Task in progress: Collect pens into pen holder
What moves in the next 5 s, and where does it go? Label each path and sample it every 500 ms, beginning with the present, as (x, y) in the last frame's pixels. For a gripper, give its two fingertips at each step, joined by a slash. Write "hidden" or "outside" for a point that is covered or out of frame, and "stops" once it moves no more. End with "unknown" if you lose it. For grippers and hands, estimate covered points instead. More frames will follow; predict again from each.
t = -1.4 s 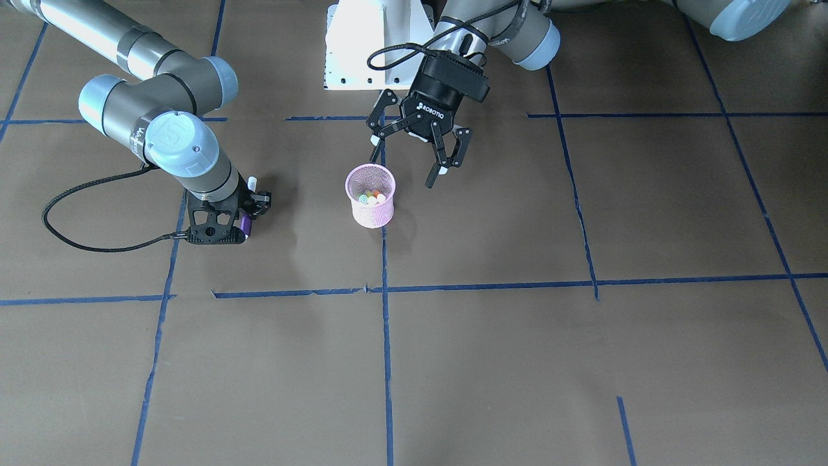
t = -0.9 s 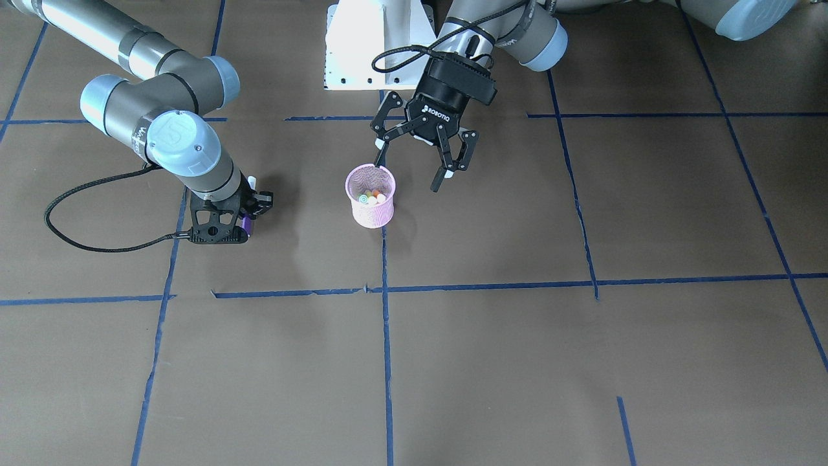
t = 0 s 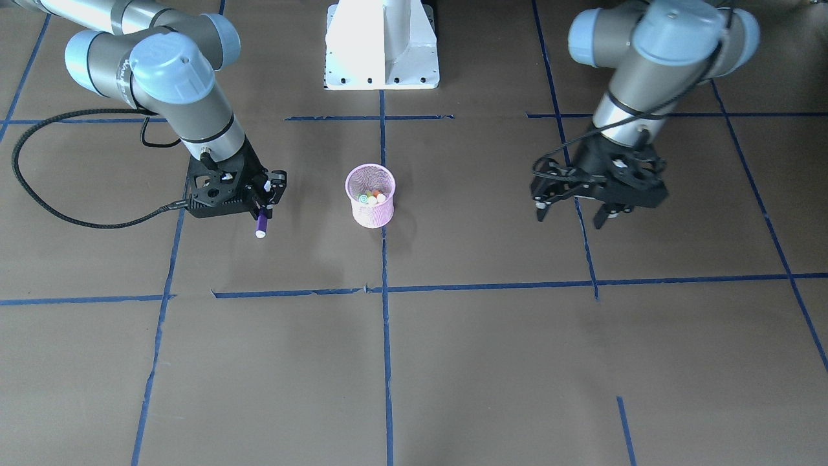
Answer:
purple marker pen: (264, 211) (274, 217) (293, 214) (329, 192) (339, 186) (348, 180) (358, 175) (363, 181) (367, 186) (372, 191) (373, 192)
robot's left gripper: (589, 226)/(536, 219) (737, 242)/(683, 233) outside/(808, 241) outside outside outside outside outside outside outside outside
robot's right gripper: (269, 215)/(259, 216) (278, 225)/(268, 227) (299, 222)/(289, 224) (341, 192)/(330, 195) (365, 164)/(355, 167) (362, 174)/(352, 177) (363, 179)/(353, 181) (369, 175)/(356, 178) (384, 164)/(335, 175) (324, 201)/(268, 212) (240, 236)/(181, 246)

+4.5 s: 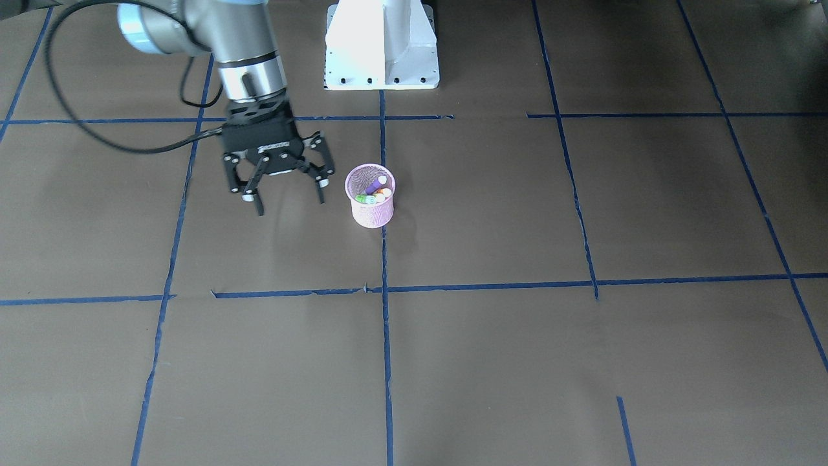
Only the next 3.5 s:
robot's right gripper: (320, 202)/(265, 214) (237, 237)/(179, 247) (192, 250)/(134, 260) (111, 265)/(53, 272) outside outside outside outside

